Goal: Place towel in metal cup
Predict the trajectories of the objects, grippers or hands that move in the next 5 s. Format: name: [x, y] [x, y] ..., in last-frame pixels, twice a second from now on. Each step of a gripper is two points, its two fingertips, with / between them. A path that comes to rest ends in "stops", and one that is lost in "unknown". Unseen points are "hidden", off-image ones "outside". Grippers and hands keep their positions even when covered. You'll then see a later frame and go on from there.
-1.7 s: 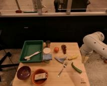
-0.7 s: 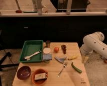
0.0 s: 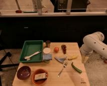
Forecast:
robot's right gripper: [83, 63]/[80, 50] [83, 63]/[80, 50] [81, 62]/[79, 50] [72, 64]/[72, 52] [67, 66]/[68, 54] [67, 65]/[68, 54] [65, 66]/[66, 55] [61, 65]/[63, 54] [60, 64]/[62, 54] stops

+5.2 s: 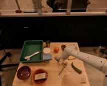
blue-grey folded towel: [61, 60] [61, 59] [60, 58] [59, 54] [58, 49] [58, 48] [57, 48] [57, 47] [56, 44] [54, 42] [54, 42]
robot's right gripper: [59, 63]/[61, 55] [60, 60]/[61, 58] [61, 58]/[61, 58] [60, 54]/[60, 54] [59, 49]/[59, 48] [57, 47]/[57, 47] [57, 47]/[57, 47] [57, 47]/[57, 46] [57, 43]/[57, 42] [56, 41]/[55, 41] [56, 42]/[55, 41]

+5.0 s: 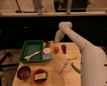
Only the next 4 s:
blue-grey folded towel: [54, 42] [52, 41] [49, 41] [47, 41] [47, 41] [48, 41] [47, 41] stops
robot's right gripper: [56, 42]/[55, 41] [54, 41]/[54, 41] [51, 41]/[51, 40] [48, 41]/[48, 40] [48, 41]/[48, 41] [49, 41]/[49, 40] [49, 41]/[48, 40] [49, 42]/[48, 40] [49, 44]/[47, 37]

